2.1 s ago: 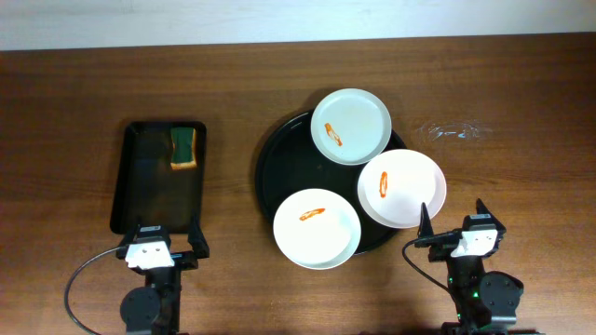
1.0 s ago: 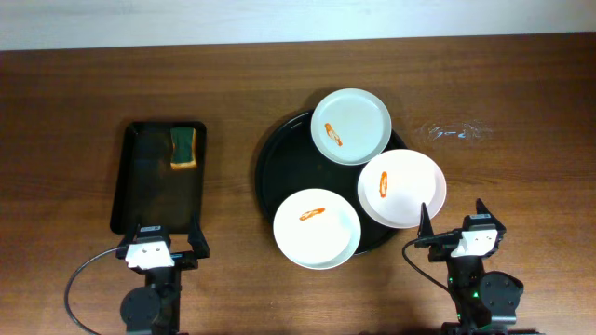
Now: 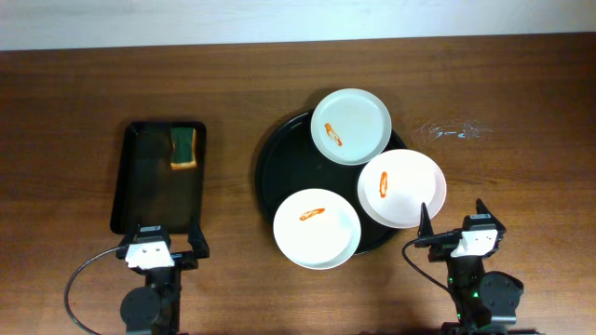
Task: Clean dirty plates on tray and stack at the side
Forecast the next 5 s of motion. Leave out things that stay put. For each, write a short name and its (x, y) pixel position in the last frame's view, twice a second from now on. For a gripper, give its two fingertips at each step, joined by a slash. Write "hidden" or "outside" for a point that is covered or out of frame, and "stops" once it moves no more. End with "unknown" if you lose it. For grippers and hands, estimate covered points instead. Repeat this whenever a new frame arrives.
robot's left gripper: (142, 217)/(192, 211) (142, 217)/(192, 211) (142, 217)/(192, 211) (140, 205)/(195, 206) (114, 157)/(180, 163) (140, 142)/(194, 145) (151, 146)/(201, 147) (154, 152)/(202, 150) (150, 153)/(198, 148) (156, 146)/(199, 139) (167, 157)/(189, 153)
robot's right gripper: (426, 205)/(476, 202) (426, 205)/(476, 202) (426, 205)/(476, 202) (424, 205)/(473, 201) (441, 176)/(495, 177) (400, 178)/(436, 182) (419, 180)/(450, 184) (430, 194)/(457, 201) (438, 174)/(470, 183) (428, 191)/(458, 199) (427, 191)/(458, 199)

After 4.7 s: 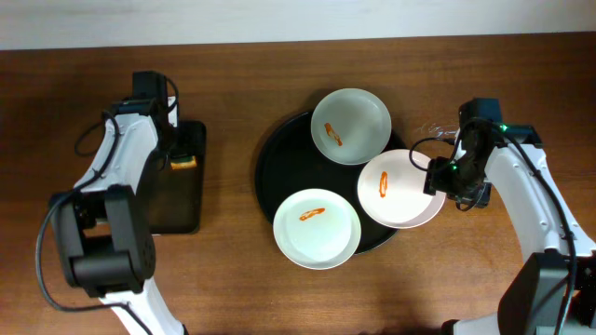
green and yellow sponge: (183, 148) (183, 154) (182, 161) (184, 162) (185, 169) (183, 171) (179, 173) (171, 175) (171, 171) (170, 166) (170, 163)
robot's left gripper: (159, 156)/(198, 148) (170, 164)/(190, 160) (164, 167)/(189, 162) (176, 181)/(186, 180) (167, 190)/(190, 186) (159, 162)/(193, 156) (168, 172)/(178, 170) (157, 165)/(183, 156) (170, 159)/(170, 159) (168, 146)/(168, 146) (168, 146)/(168, 146)

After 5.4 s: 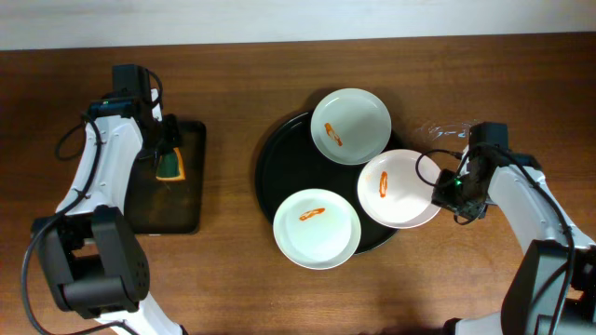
green and yellow sponge: (170, 163) (170, 163) (170, 166) (173, 172) (181, 175) (182, 174) (180, 167) (176, 155) (180, 146) (192, 129) (279, 132)
pale pink plate: (401, 188) (400, 188) (400, 187) (401, 185) (401, 186) (401, 186) (396, 185) (388, 183) (387, 179) stops
robot's left gripper: (168, 146)/(168, 146) (168, 146)/(168, 146) (169, 149)/(169, 149) (174, 164)/(174, 164) (171, 172)/(191, 166) (173, 184)/(193, 178) (175, 169)/(175, 169) (175, 162)/(176, 162) (183, 151)/(183, 151) (200, 136)/(200, 136) (312, 130)/(312, 130)
robot's right gripper: (434, 200)/(449, 207) (436, 206)/(441, 208) (442, 199)/(442, 199) (443, 197)/(443, 197) (442, 198)/(443, 198) (442, 198)/(443, 198) (444, 191)/(444, 191) (429, 190)/(430, 190) (431, 180)/(431, 180) (425, 180)/(425, 180) (425, 179)/(426, 179)

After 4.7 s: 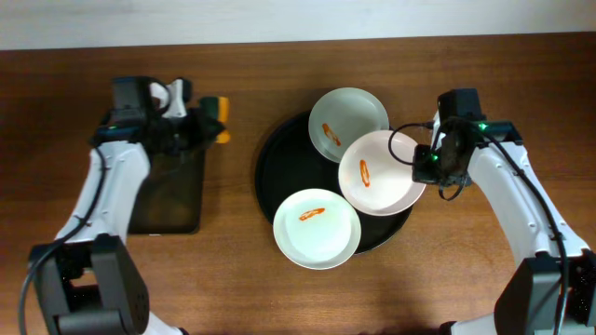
green and yellow sponge: (215, 120) (321, 140) (375, 160) (380, 174) (385, 187) (389, 191) (382, 183) (376, 177) (379, 168) (381, 163) hidden
pale pink plate: (382, 173) (388, 178) (394, 182) (395, 185) (396, 187) (399, 188) (399, 188) (398, 187) (398, 188) (399, 190) (401, 193)
robot's left gripper: (225, 127)/(226, 127) (350, 143)/(350, 143) (376, 169)/(376, 169) (387, 195)/(387, 195) (386, 198)/(386, 198) (387, 200)/(387, 200) (382, 192)/(382, 192) (374, 185)/(374, 185) (377, 169)/(378, 169) (395, 187)/(395, 187) (388, 182)/(388, 182)
robot's right gripper: (425, 175)/(425, 175) (428, 182)/(428, 182) (441, 190)/(441, 190) (440, 186)/(440, 186) (436, 193)/(437, 193) (439, 194)/(439, 194) stops

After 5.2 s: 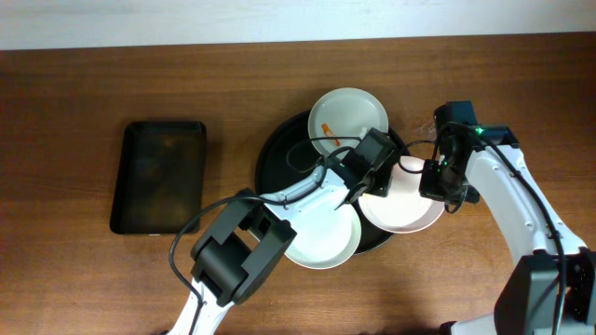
pale pink plate: (401, 194) (403, 188) (404, 189) (399, 188) (398, 188) (397, 188) (397, 188) (408, 179) (412, 172) (410, 167) (398, 142)
robot's left gripper: (380, 178)/(380, 178) (382, 172)/(382, 172) (384, 176)/(384, 176) (384, 174)/(384, 174) (388, 171)/(388, 171) (377, 160)/(377, 160) (374, 148)/(374, 148) (327, 118)/(327, 118) (255, 125)/(255, 125) (231, 133)/(231, 133) (228, 138)/(228, 138)
robot's right gripper: (440, 196)/(440, 196) (427, 187)/(451, 193) (436, 195)/(455, 202) (436, 200)/(436, 201) (436, 202)/(436, 202) (436, 201)/(436, 201) (436, 201)/(436, 201) (451, 187)/(451, 187) (452, 156)/(452, 156) (424, 133)/(424, 133) (396, 116)/(396, 116)

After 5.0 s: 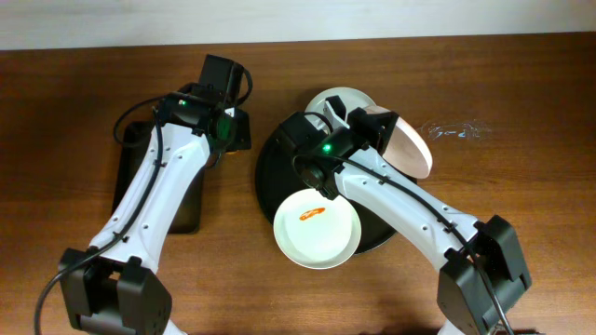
pale pink plate: (398, 142) (400, 166) (428, 132) (454, 126) (470, 133) stops
robot's left gripper: (228, 138)/(228, 138) (230, 139)/(230, 139) (237, 138)/(238, 138) (241, 139)/(241, 139) (239, 138)/(239, 138) (236, 148)/(236, 148) stops
robot's right gripper: (396, 116)/(396, 116) (417, 134)/(417, 134) (457, 124)/(457, 124) (486, 147)/(486, 147) (504, 139)/(521, 153) (470, 130)/(488, 144) (371, 194)/(390, 197) (326, 247)/(353, 255) (334, 250)/(352, 261) (332, 254)/(344, 262) (345, 263)/(346, 264)

